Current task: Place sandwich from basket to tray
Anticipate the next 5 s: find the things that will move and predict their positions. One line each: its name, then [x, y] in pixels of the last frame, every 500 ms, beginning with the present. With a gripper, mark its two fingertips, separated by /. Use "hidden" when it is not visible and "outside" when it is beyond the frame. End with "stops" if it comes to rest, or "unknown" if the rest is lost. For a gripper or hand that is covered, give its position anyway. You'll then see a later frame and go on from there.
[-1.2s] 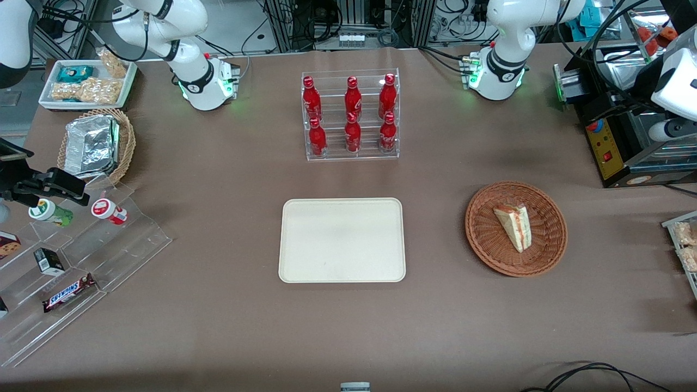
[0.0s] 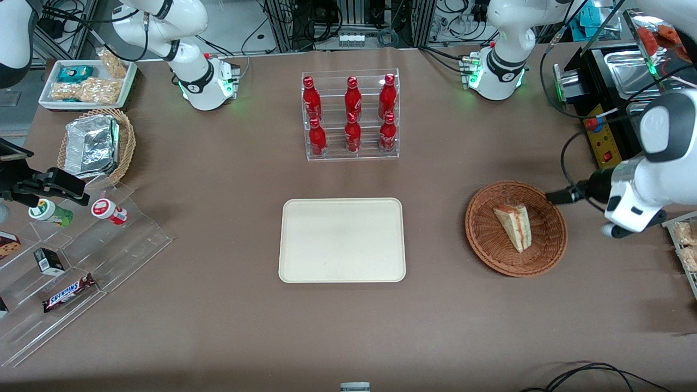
triangular sandwich: [514, 226] [514, 226] [514, 226] [514, 226] [510, 225] [506, 224] [492, 222] [422, 219] [390, 229] [358, 238] [347, 240]
right gripper: [547, 194]/[550, 203] [535, 204]/[539, 213] [523, 215]/[528, 224] [511, 225]/[517, 235] [508, 221]/[513, 231] [505, 216]/[509, 227] [490, 213]/[495, 223] [415, 218]/[428, 222] [382, 229]/[397, 232] [350, 241]/[366, 242] [339, 240]/[358, 241]

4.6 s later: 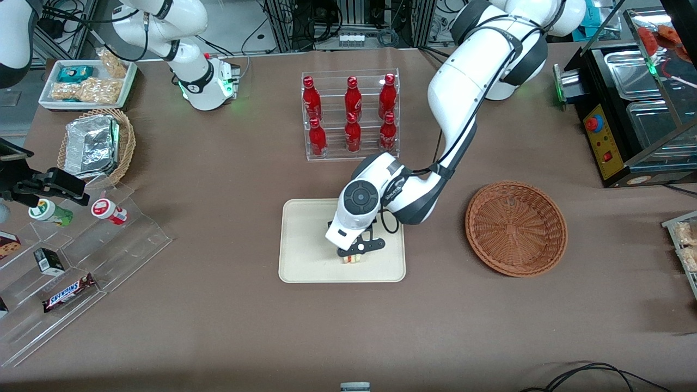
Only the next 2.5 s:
right gripper: [341, 244]/[357, 245] [339, 238]/[358, 239] [367, 226]/[380, 231] [434, 201]/[436, 211] [499, 171]/[501, 182] [564, 142]/[566, 154]

